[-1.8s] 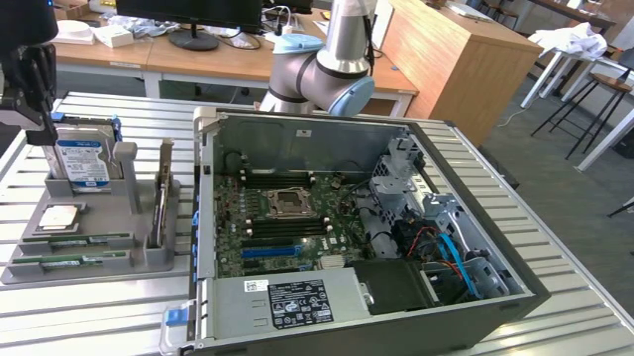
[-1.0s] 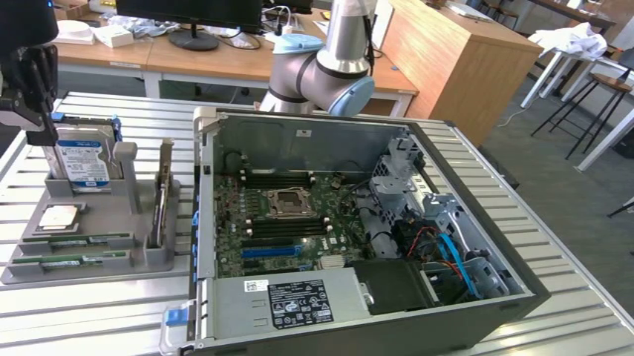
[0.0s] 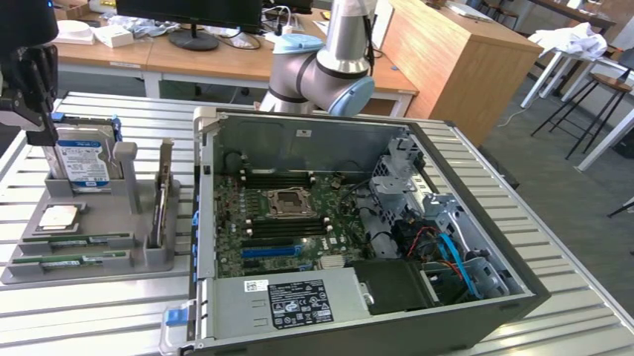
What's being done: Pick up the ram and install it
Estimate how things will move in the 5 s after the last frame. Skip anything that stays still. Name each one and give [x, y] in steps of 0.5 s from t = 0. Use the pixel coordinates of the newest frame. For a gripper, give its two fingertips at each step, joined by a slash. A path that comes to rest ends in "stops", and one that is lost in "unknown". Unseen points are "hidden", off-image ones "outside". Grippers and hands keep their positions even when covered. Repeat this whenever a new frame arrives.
black two-finger gripper: [41, 143]/[45, 137] [40, 145]/[44, 139] [39, 147]/[43, 141] [39, 149]/[43, 143] [39, 150]/[43, 144] [40, 152]/[44, 146] [41, 155]/[45, 149] [43, 158]/[47, 152] [44, 161]/[48, 155] [45, 164]/[49, 157] [46, 166]/[50, 159]

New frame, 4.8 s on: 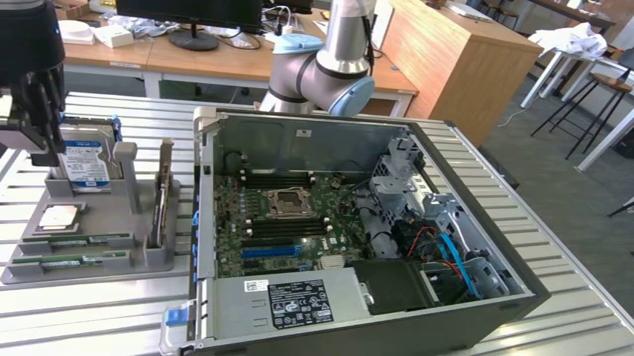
black two-finger gripper: [46, 165]/[50, 158] [46, 168]/[50, 161] [47, 171]/[51, 164] [49, 176]/[53, 169] [52, 181]/[55, 174] [54, 185]/[58, 178] [56, 189]/[59, 182] [57, 193]/[60, 186] [59, 197]/[62, 190] [62, 204]/[65, 197] [64, 210]/[67, 203]

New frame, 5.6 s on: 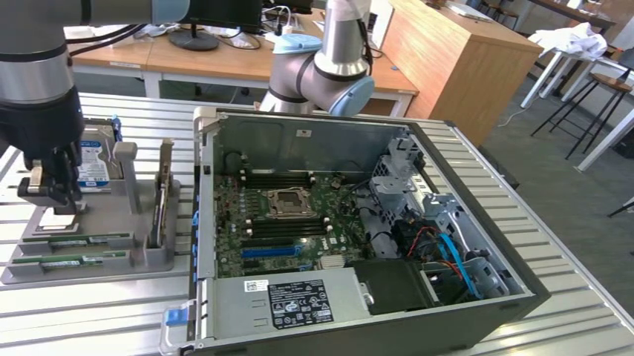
black two-finger gripper: [65, 214]/[68, 207] [67, 216]/[69, 209] [67, 218]/[70, 211] [67, 219]/[70, 212] [67, 220]/[70, 213] [66, 220]/[69, 213] [66, 222]/[69, 215] [64, 227]/[67, 220] [63, 229]/[66, 222] stops

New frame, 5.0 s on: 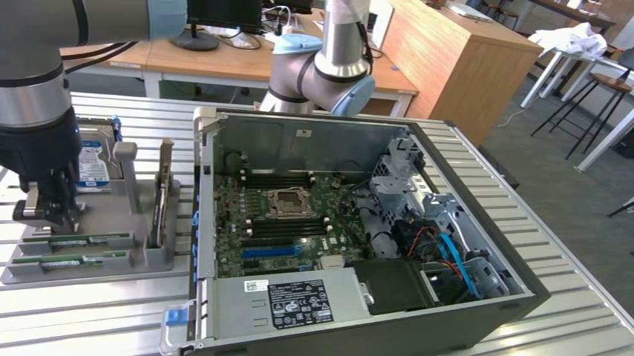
black two-finger gripper: [63, 232]/[66, 225] [65, 235]/[68, 228] [66, 238]/[69, 231] [67, 242]/[70, 235] [69, 247]/[72, 240] [69, 248]/[72, 241] [69, 248]/[72, 241] [69, 249]/[72, 243] [69, 251]/[72, 244] [73, 252]/[76, 245] [77, 252]/[80, 245]

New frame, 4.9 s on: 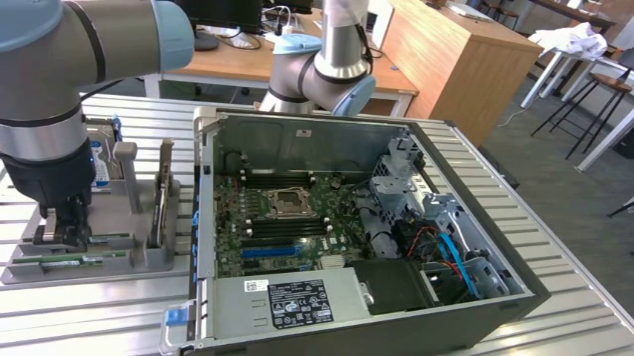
black two-finger gripper: [76, 252]/[79, 245] [78, 253]/[81, 246] [79, 254]/[82, 247] [81, 255]/[84, 248] [83, 256]/[86, 249] [83, 257]/[86, 250] [84, 259]/[87, 252] stops

